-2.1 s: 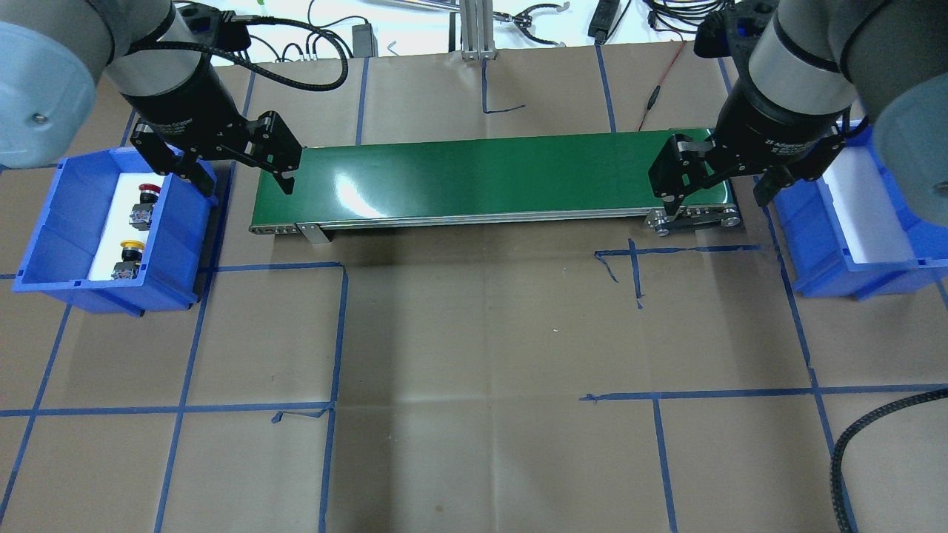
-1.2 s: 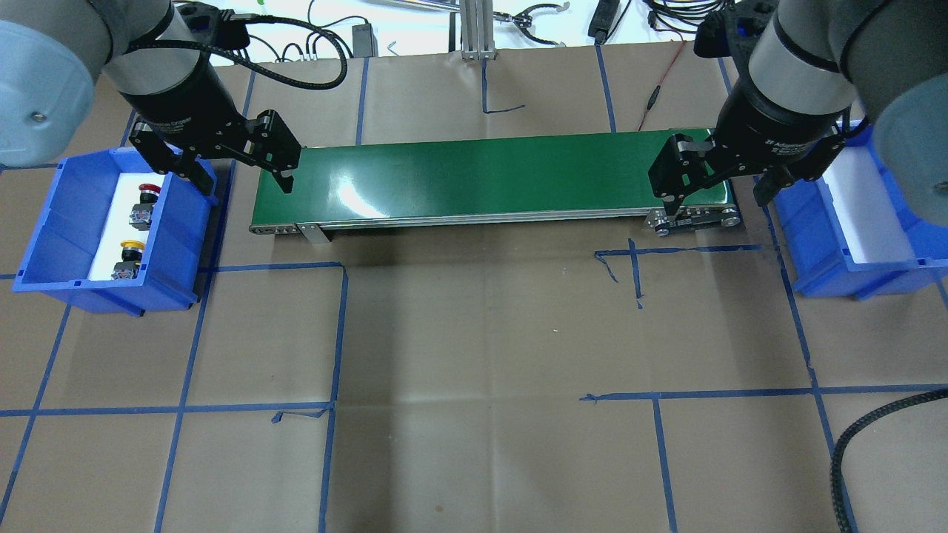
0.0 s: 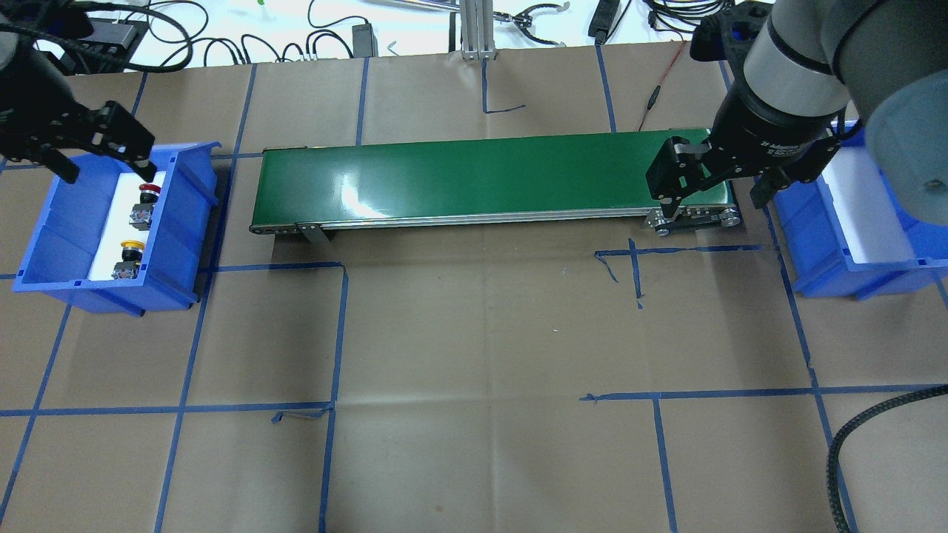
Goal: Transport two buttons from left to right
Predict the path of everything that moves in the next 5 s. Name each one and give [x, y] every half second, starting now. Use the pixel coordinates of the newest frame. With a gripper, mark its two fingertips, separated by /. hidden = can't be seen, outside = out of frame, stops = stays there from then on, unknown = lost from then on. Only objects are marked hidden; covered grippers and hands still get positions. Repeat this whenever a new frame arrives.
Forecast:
yellow-capped push button: [129, 259] [129, 259] [129, 259] [129, 259] [129, 259] [129, 259] [129, 259] [129, 259] [128, 259] [127, 259] [110, 251]
robot's left gripper: [74, 179]/[145, 178] outside/[18, 220] outside/[18, 233] [11, 237]/[68, 235] [50, 245]/[104, 244] [85, 251]/[135, 250] [101, 252]/[150, 253] [106, 256]/[153, 256] [110, 260]/[155, 260] [117, 265]/[147, 265] [120, 264]/[140, 264]

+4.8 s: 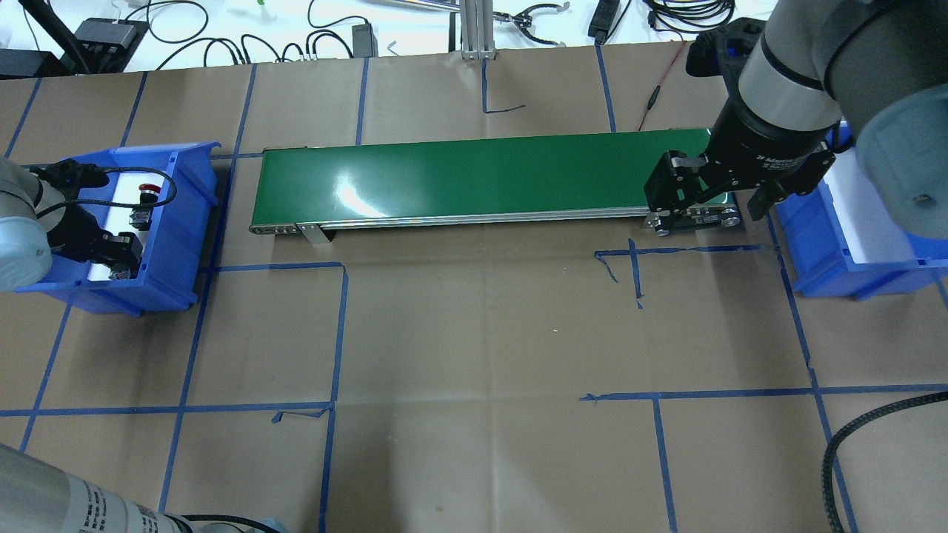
yellow-capped push button: [126, 259] [76, 233] [20, 202] [75, 154] [197, 134] [272, 153] [305, 180] [312, 185] [319, 185] [331, 184] [343, 182]
robot's left gripper: [122, 266]/[143, 266] [101, 251]/[122, 251] [18, 203]/[43, 202] [49, 153]/[76, 153] [191, 127]/[217, 128] [264, 149]/[287, 150] [299, 177]/[321, 179] [306, 182]/[327, 184] [298, 174]/[330, 175] [270, 152]/[324, 153] [224, 127]/[288, 129]

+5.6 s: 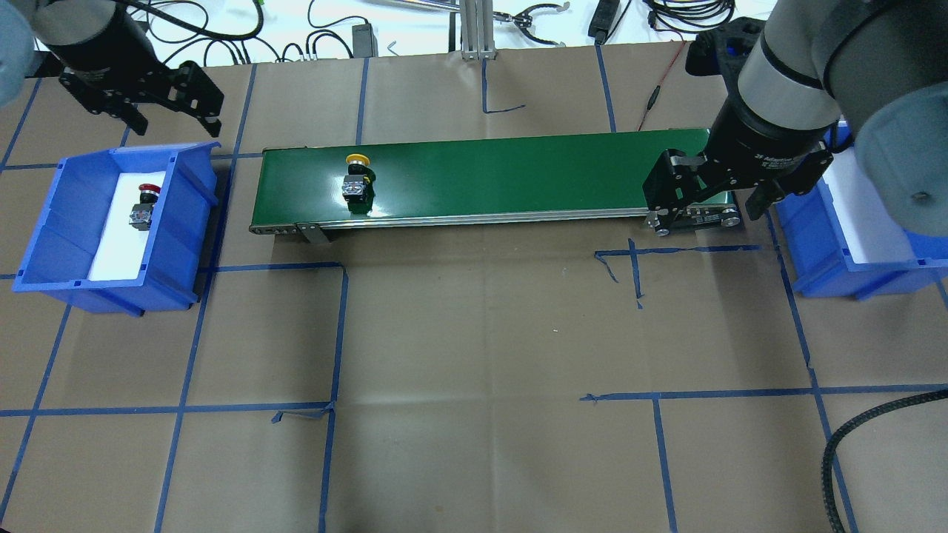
yellow-capped push button: [357, 181] [368, 179] [380, 178] [391, 178] [403, 178] [413, 176] [425, 176] [437, 175] [449, 175] [464, 173] [475, 173]
red-capped push button: [144, 206] [144, 206] [144, 206] [144, 206] [144, 206] [144, 206] [144, 206] [143, 207] [142, 207] [122, 194] [78, 179]
robot's left gripper: [150, 130]/[218, 131] [43, 141]/[110, 140] [13, 159]/[76, 157] [56, 174]/[111, 171] [88, 187]/[139, 184] [104, 196]/[152, 194] [116, 204]/[163, 201] [123, 204]/[168, 201] [136, 204]/[161, 203] [124, 192]/[141, 191] [72, 170]/[92, 169]

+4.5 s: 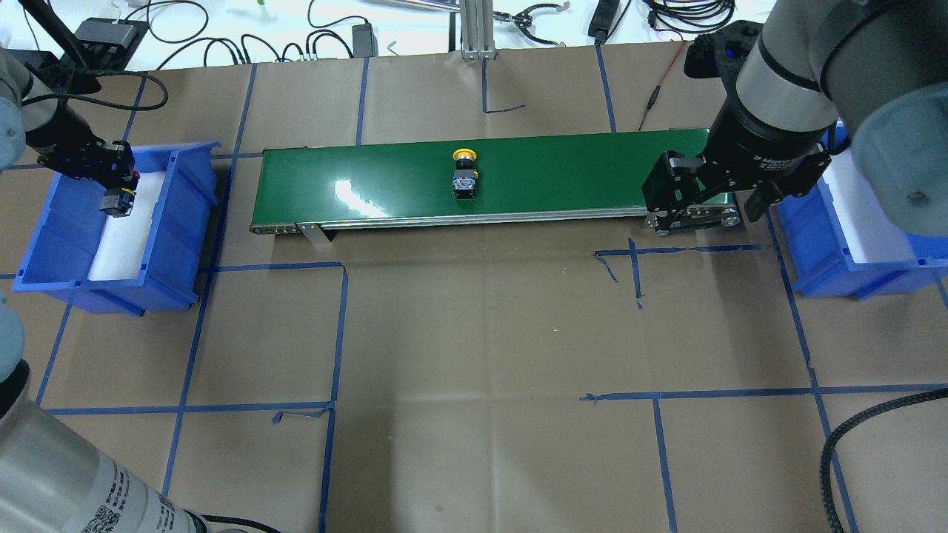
yellow-capped push button: [465, 173] [476, 173] [490, 172] [503, 172] [516, 170] [529, 170] [543, 170] [556, 169] [570, 169] [584, 168] [597, 168]
red-capped push button: [120, 192] [73, 177] [101, 154] [195, 140] [257, 147] [283, 157] [294, 165] [304, 173] [315, 181] [328, 180] [341, 180]
robot's left gripper: [120, 190]/[137, 188] [68, 169]/[88, 167] [94, 146]/[115, 145] [193, 132]/[214, 130] [254, 138]/[274, 136] [278, 150]/[297, 148] [291, 166]/[309, 164] [293, 173]/[312, 171] [270, 158]/[318, 153] [237, 139]/[295, 134] [202, 149]/[272, 142]
robot's right gripper: [664, 223]/[744, 216] [662, 222]/[742, 215] [660, 208]/[740, 201] [641, 186]/[712, 179] [624, 159]/[689, 155] [608, 154]/[666, 155] [581, 156]/[636, 162] [576, 154]/[629, 159] [575, 154]/[626, 163] [572, 161]/[623, 170] [582, 166]/[634, 174]

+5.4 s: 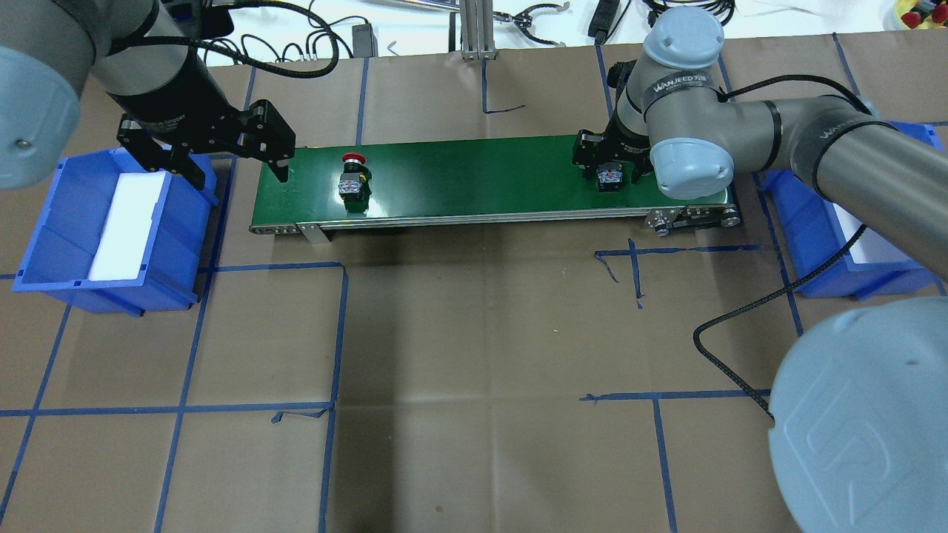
yellow-capped push button: [609, 167] [643, 150] [677, 133] [751, 142] [846, 164] [906, 186] [884, 207] [863, 229] stops
red-capped push button: [353, 179] [366, 178] [379, 177] [393, 176] [407, 175] [421, 175] [434, 174] [448, 173] [462, 172] [475, 171] [489, 171]
robot's left gripper: [206, 181]/[281, 174] [208, 192]/[283, 188] [206, 191]/[281, 187] [206, 191]/[281, 187] [205, 191]/[281, 187] [205, 191]/[281, 187] [205, 191]/[281, 187] [207, 194]/[282, 190] [211, 205]/[285, 202] stops
robot's right gripper: [588, 173]/[632, 178] [599, 184]/[622, 186] [638, 155]/[663, 155] [794, 119]/[823, 117] [905, 162]/[934, 158] [895, 210]/[921, 205] [871, 225]/[895, 220] [853, 245]/[876, 240] [844, 248]/[876, 242] [859, 219]/[913, 208] [885, 153]/[946, 136]

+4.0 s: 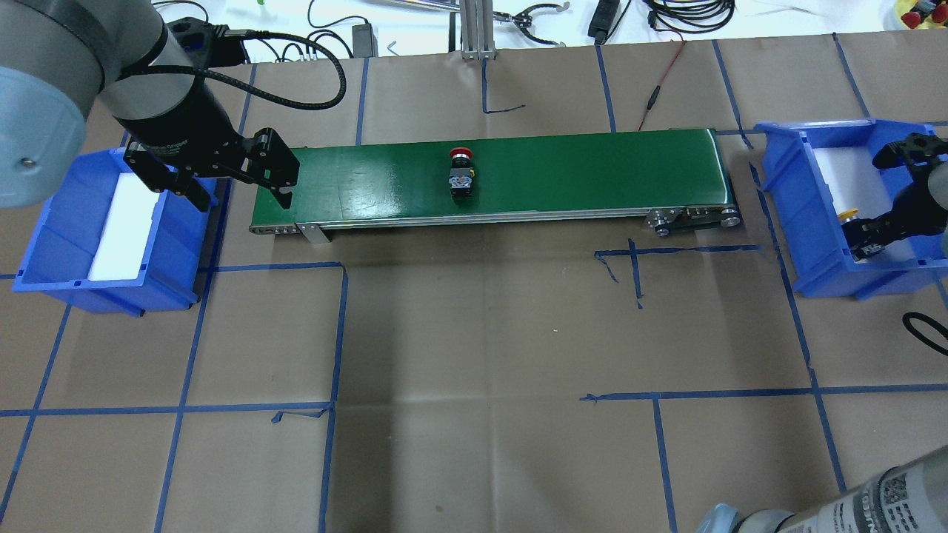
red-capped push button: [461, 172] [474, 171] [488, 171] [503, 170] [516, 169] [529, 169] [541, 168] [554, 167] [568, 167] [581, 166] [595, 166]
robot's right gripper: [845, 248]/[874, 243] [856, 223]/[910, 212] [884, 161]/[945, 144] [850, 96]/[913, 82] [741, 93]/[803, 96] [656, 115]/[720, 116] [599, 137]/[660, 133] [574, 141]/[630, 140] [568, 143]/[622, 145] [564, 153]/[617, 157] [565, 165]/[615, 169]

